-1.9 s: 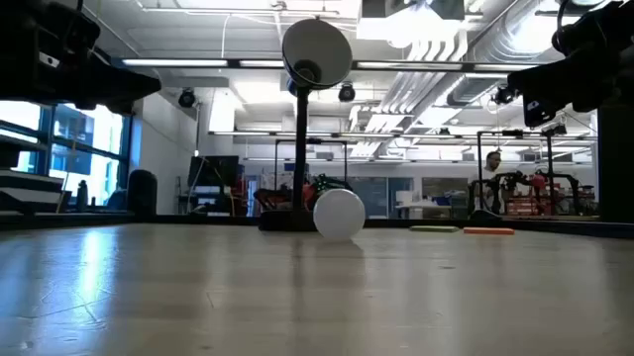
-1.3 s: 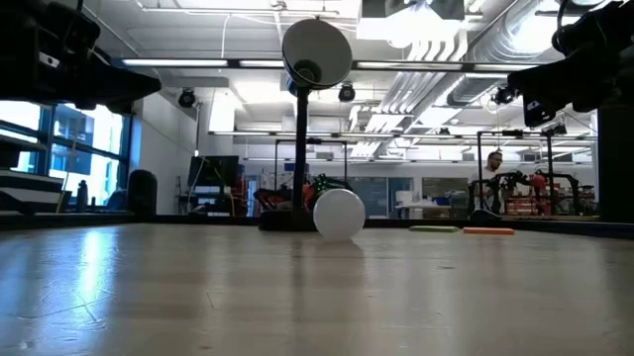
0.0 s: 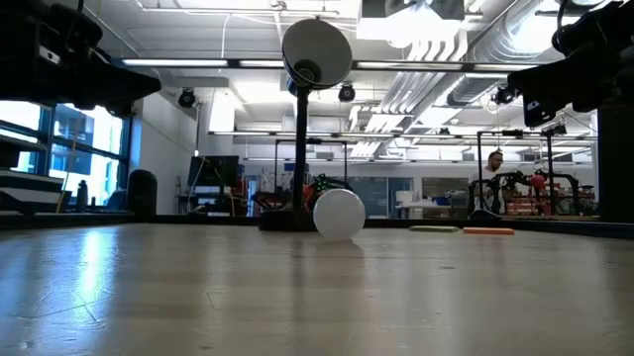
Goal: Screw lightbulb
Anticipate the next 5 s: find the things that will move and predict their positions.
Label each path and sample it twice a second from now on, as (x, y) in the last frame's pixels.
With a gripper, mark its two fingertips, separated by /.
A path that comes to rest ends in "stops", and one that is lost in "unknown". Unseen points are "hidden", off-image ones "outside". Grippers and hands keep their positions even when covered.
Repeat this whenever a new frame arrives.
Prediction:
robot's left gripper: (160, 85)/(160, 85) (165, 50)/(165, 50) (201, 92)/(201, 92) (281, 138)/(303, 125) (303, 186)/(345, 187) (267, 182)/(308, 168) (300, 210)/(342, 202) (308, 239)/(353, 239) (321, 235)/(364, 234) (325, 237)/(374, 234) (319, 241)/(378, 237)

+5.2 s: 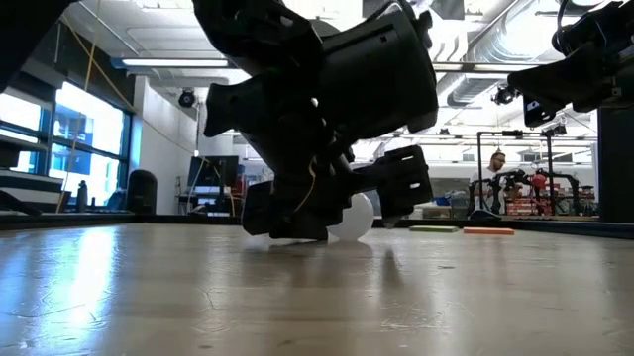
white light bulb: (349, 216) (335, 206) (321, 196) (293, 144) (257, 63) (317, 43) (354, 83) (393, 121) (546, 197) (595, 213) (604, 218)
robot's left gripper: (317, 241)/(374, 236) (309, 237)/(361, 238) (305, 228)/(341, 234) (273, 181)/(314, 170) (257, 108)/(297, 84) (354, 38)/outside (353, 118)/(380, 80) (329, 113)/(347, 74) (336, 163)/(357, 137) (361, 196)/(381, 182) (362, 191)/(382, 178)
robot's right gripper: (508, 81)/(507, 81) (508, 81)/(507, 81) (508, 81)/(507, 81) (508, 81)/(507, 81) (508, 81)/(507, 81) (508, 81)/(507, 81) (508, 79)/(507, 79) (499, 52)/(499, 52) (527, 111)/(521, 116) outside/(574, 216) outside/(580, 230)

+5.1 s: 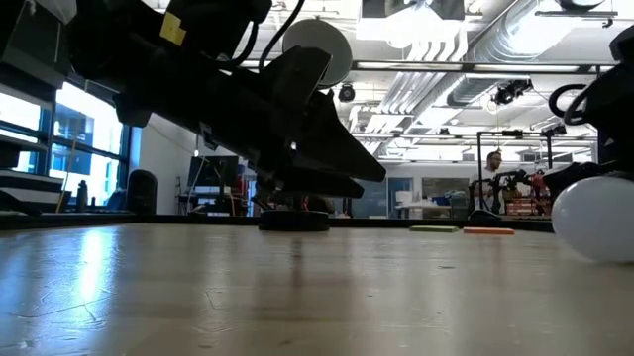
white light bulb: (604, 219) (552, 200) (451, 164) (352, 128) (344, 101) (332, 65) (327, 60) (317, 52) (307, 40) (297, 29) (302, 19)
robot's left gripper: (362, 191)/(382, 178) (347, 205)/(364, 196) (299, 179)/(309, 165) (303, 116)/(319, 105) (311, 101)/(336, 86) (346, 63)/(374, 43) (348, 54)/(371, 39) (302, 31)/(328, 11) (278, 59)/(305, 41) (307, 37)/(334, 5) (314, 32)/outside
robot's right gripper: outside/(583, 234) (614, 259)/(558, 254) (450, 185)/(439, 186) (370, 141)/(365, 145) (379, 148)/(372, 150) (361, 101)/(354, 105) (361, 92)/(352, 101) (379, 104)/(369, 112) (400, 58)/(384, 76) (347, 58)/(342, 70) (342, 41)/(334, 56)

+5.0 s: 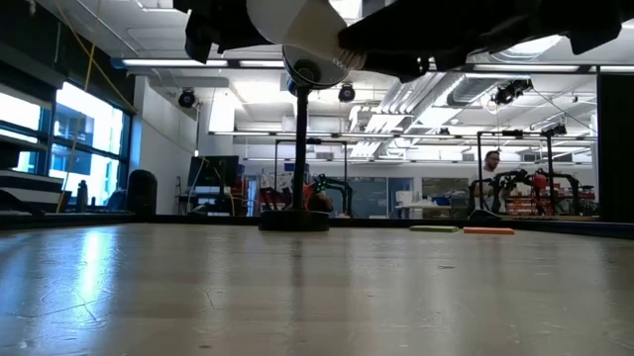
white light bulb: (302, 19) (305, 25) (378, 35) hidden hidden hidden hidden hidden hidden hidden hidden
robot's left gripper: (314, 32)/outside (319, 27)/outside (220, 1)/outside outside outside outside outside outside outside outside (388, 39)/(408, 28)
robot's right gripper: (342, 41)/(334, 56) (345, 56)/(340, 63) (408, 63)/(401, 74) outside outside outside outside outside outside outside/(389, 16) (462, 5)/(445, 27)

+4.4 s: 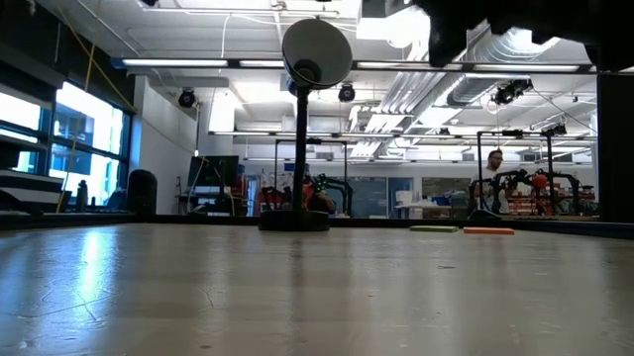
white light bulb: hidden hidden (392, 35) (385, 47) (380, 53) (380, 54) (387, 58) (386, 62) (374, 74) (377, 69) (381, 66)
robot's left gripper: outside (396, 18)/(416, 5) (388, 66)/(406, 56) (378, 100)/(393, 87) (379, 99)/(394, 86) (379, 99)/(394, 85) (388, 108)/(403, 86) (388, 112)/(404, 86) (378, 125)/(392, 100) (380, 120)/(394, 95) (382, 118)/(396, 92)
robot's right gripper: outside (452, 25)/(438, 44) outside outside outside outside/(549, 9) outside (443, 54)/(384, 19) (422, 69)/(362, 34) (422, 67)/(357, 33) (442, 66)/(364, 24)

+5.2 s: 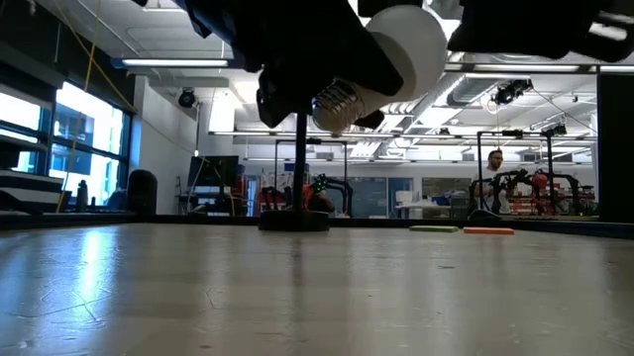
white light bulb: (382, 67) (387, 66) (388, 61) (385, 63) (393, 70) (404, 78) (447, 99) (418, 103) (416, 86) (417, 109) (414, 139)
robot's left gripper: (384, 118)/(397, 94) (388, 115)/(402, 90) (388, 116)/(400, 91) (387, 116)/(399, 90) (387, 116)/(400, 89) (382, 127)/(399, 97) (347, 149)/(360, 111) (277, 92)/(287, 77) (231, 178)/(241, 175) (296, 144)/(308, 134) (290, 141)/(303, 134)
robot's right gripper: (451, 46)/(366, 12) (418, 82)/(353, 31) (403, 127)/(342, 66) (420, 85)/(354, 18) (409, 86)/(355, 27) (412, 84)/(365, 42) (473, 107)/(412, 81) (429, 116)/(397, 108) (403, 71)/(399, 80) (434, 126)/(430, 133) (410, 131)/(409, 138)

